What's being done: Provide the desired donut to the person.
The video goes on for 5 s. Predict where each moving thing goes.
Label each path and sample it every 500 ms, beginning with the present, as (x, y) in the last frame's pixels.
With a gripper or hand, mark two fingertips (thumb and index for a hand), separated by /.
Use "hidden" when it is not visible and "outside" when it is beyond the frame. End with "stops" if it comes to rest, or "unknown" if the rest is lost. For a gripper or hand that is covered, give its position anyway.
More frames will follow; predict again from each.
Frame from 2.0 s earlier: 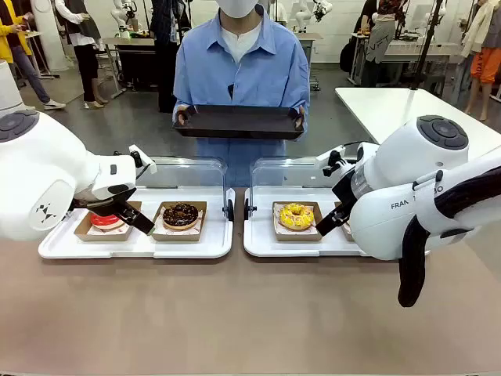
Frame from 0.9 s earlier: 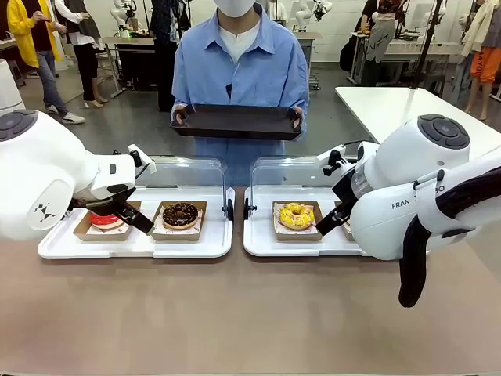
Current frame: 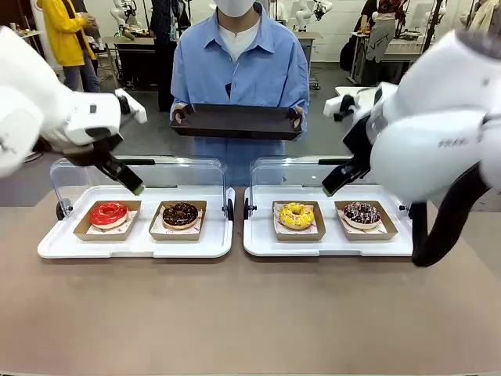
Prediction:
black serving tray with handles: (236, 121) (236, 121) (243, 123) (251, 124) (249, 124) (244, 123) (241, 122) (242, 122) (242, 121) (248, 123) (250, 118)
hand on the left: (183, 107)/(179, 121) (183, 107)/(179, 121) (189, 109)/(186, 122) (197, 109)/(193, 123) (195, 108)/(191, 122) (190, 108)/(187, 122) (188, 107)/(185, 121) (188, 106)/(185, 120) (189, 106)/(186, 120) (169, 97)/(164, 121) (92, 99)/(91, 117)
hand on the right: (295, 107)/(295, 126) (295, 107)/(296, 125) (301, 107)/(301, 125) (308, 108)/(309, 127) (307, 110)/(308, 129) (304, 109)/(302, 127) (300, 108)/(300, 126) (299, 109)/(300, 125) (299, 109)/(301, 125) (302, 110)/(305, 127) (303, 107)/(306, 122)
robot's left gripper: (139, 191)/(113, 172) (120, 136)/(90, 118) (117, 130)/(87, 112) (119, 132)/(89, 113) (105, 111)/(103, 106) (27, 86)/(47, 84) outside/(11, 76) outside/(4, 86) outside/(0, 89) outside/(1, 90) outside/(2, 91)
robot's right gripper: (357, 176)/(326, 192) (373, 121)/(338, 138) (375, 111)/(338, 129) (375, 111)/(338, 128) (395, 97)/(384, 104) (426, 105)/(440, 106) (454, 113)/(474, 115) (469, 113)/(490, 115) (469, 113)/(488, 115) stops

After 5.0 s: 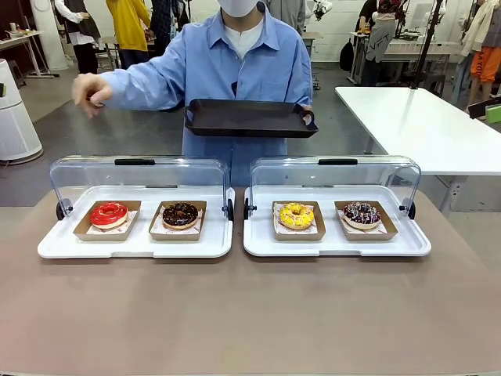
black serving tray with handles: (250, 118) (249, 114) (242, 113) (239, 115) (243, 116) (246, 117) stops
hand on the left: (92, 99)/(91, 117) (94, 122)/(87, 144) (90, 134)/(82, 157) (89, 134)/(82, 157) (93, 130)/(87, 154) (98, 128)/(91, 152) (101, 129)/(93, 152) (102, 130)/(94, 154) (101, 129)/(93, 153) stops
hand on the right: (303, 107)/(306, 122) (302, 101)/(306, 118) (295, 100)/(299, 117) (293, 101)/(298, 118) (298, 102)/(302, 120) (303, 103)/(306, 121) stops
robot's left gripper: outside/(2, 91) outside/(2, 91) outside/(2, 91) outside/(2, 91) outside/(1, 112) outside/(19, 165) (38, 238)/(65, 211) (62, 238)/(84, 213) (63, 238)/(85, 213) (63, 241)/(86, 217) (68, 243)/(89, 220)

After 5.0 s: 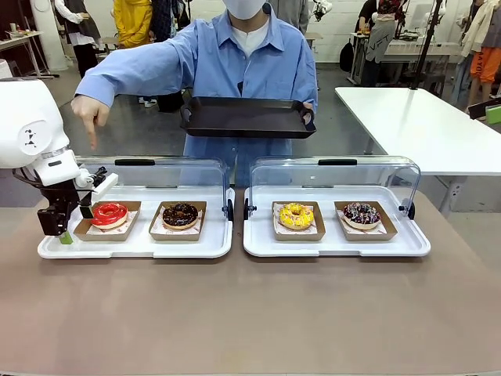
red glazed donut in a cardboard box: (108, 220) (108, 220) (108, 220) (108, 220) (108, 220) (108, 220) (107, 221) (106, 221) (94, 221) (76, 210) (64, 192)
black serving tray with handles: (248, 117) (248, 118) (247, 118) (247, 117) (246, 117) (246, 117) (246, 121) (245, 125) (243, 127) (241, 125) (241, 123)
hand on the left: (101, 125)/(94, 149) (101, 125)/(94, 149) (101, 125)/(94, 149) (101, 125)/(94, 149) (100, 125)/(93, 149) (103, 125)/(96, 149) (131, 121)/(126, 144) (166, 117)/(162, 136) (188, 112)/(183, 130) (189, 110)/(182, 127) (189, 108)/(181, 123)
robot's left gripper: (68, 243)/(89, 220) (67, 246)/(87, 223) (67, 250)/(87, 227) (66, 251)/(86, 227) (68, 252)/(86, 228) (73, 249)/(86, 231) (77, 244)/(82, 238) (79, 240)/(79, 240) (69, 236)/(69, 236) (22, 229)/(22, 228) (9, 210)/(10, 209)

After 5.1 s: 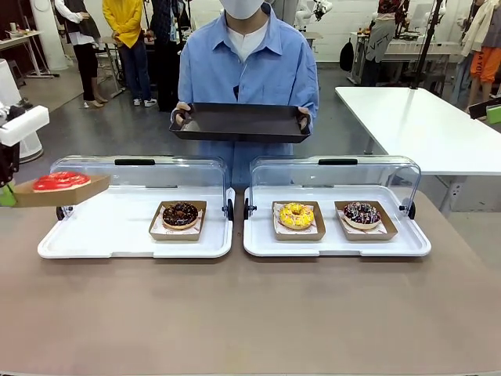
red glazed donut in a cardboard box: (61, 189) (70, 171) (70, 172) (72, 168) (84, 156) (136, 108) (200, 117) (195, 123) (191, 130) (190, 134) (189, 137)
black serving tray with handles: (240, 123) (238, 121) (233, 132) (231, 138) (230, 142) stops
hand on the left: (189, 108)/(181, 122) (186, 107)/(177, 121) (171, 116)/(160, 134) (169, 120)/(158, 140) (168, 124)/(156, 144) stops
hand on the right: (299, 109)/(303, 125) (298, 107)/(303, 124) (299, 112)/(306, 135) (298, 115)/(306, 139) (297, 118)/(305, 142) (297, 118)/(305, 142) (297, 117)/(305, 140) (299, 116)/(306, 140) (300, 116)/(307, 139) stops
robot's left gripper: (12, 204)/(12, 203) (23, 184)/(24, 184) (23, 185)/(23, 185) (23, 185)/(24, 185) (30, 171)/(30, 171) (90, 120)/(91, 120) (166, 124)/(167, 124) (168, 132)/(168, 132) (165, 140)/(165, 140) (161, 146)/(171, 130) (161, 145)/(172, 126)

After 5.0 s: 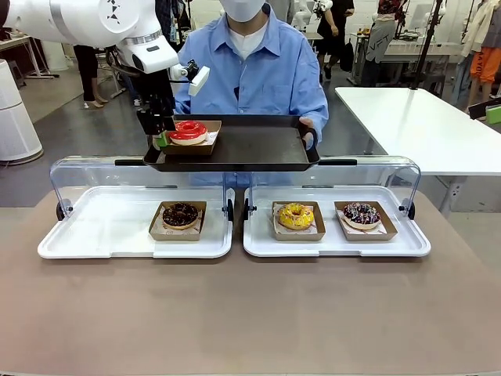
red glazed donut in a cardboard box: (189, 137) (189, 137) (185, 136) (186, 135) (189, 126) (198, 117) (207, 126) (208, 125) stops
black serving tray with handles: (232, 143) (230, 143) (225, 141) (229, 140) (230, 131) (236, 122) (240, 130) (242, 129) stops
hand on the left: (168, 125)/(157, 145) (166, 126)/(157, 145) (162, 125)/(153, 143) (165, 124)/(155, 144) (168, 116)/(160, 135) (177, 108)/(171, 124) (189, 117)/(182, 132) (190, 116)/(184, 131) (189, 113)/(183, 128) (190, 112)/(183, 127) (188, 109)/(182, 126)
hand on the right: (301, 120)/(308, 143) (298, 120)/(305, 143) (294, 117)/(301, 140) (294, 116)/(302, 139) (295, 111)/(302, 131) (295, 108)/(301, 125) (297, 114)/(301, 132) stops
robot's left gripper: (161, 145)/(172, 126) (160, 146)/(173, 125) (151, 147)/(167, 128) (73, 158)/(101, 134) (14, 184)/(46, 153) (5, 187)/(37, 155) (6, 187)/(38, 155) (18, 151)/(34, 125) outside/(16, 128) outside outside

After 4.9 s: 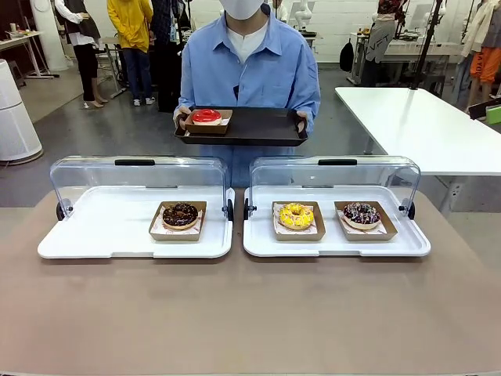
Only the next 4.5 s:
hand on the left: (190, 111)/(184, 127) (177, 101)/(175, 123) (172, 112)/(169, 130) (174, 122)/(169, 140) (177, 124)/(172, 146) (179, 126)/(175, 153) (175, 124)/(171, 150) (175, 123)/(172, 150) (181, 124)/(178, 150) (185, 124)/(181, 150)
robot's left gripper: outside outside outside outside outside outside outside outside (32, 196)/(68, 169) (104, 223)/(130, 197)

